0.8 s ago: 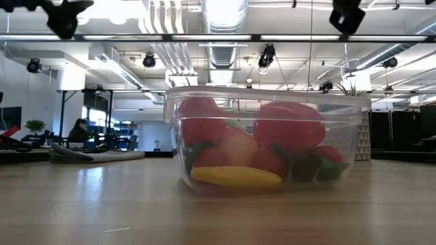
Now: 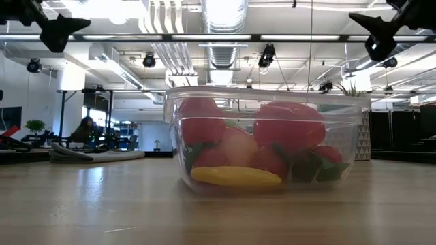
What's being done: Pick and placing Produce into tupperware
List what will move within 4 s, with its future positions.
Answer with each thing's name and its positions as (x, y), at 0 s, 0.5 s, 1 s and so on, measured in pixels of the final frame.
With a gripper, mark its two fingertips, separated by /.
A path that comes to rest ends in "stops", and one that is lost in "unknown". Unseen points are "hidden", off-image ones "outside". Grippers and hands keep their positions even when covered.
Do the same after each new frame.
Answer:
robot's left gripper: (94, 23)/outside (105, 42)/(91, 13) (108, 70)/(99, 44) (109, 81)/(104, 59) stops
robot's right gripper: outside/(348, 15) outside/(348, 28) (366, 6)/(346, 36) (360, 27)/(343, 54) (349, 51)/(339, 73) stops

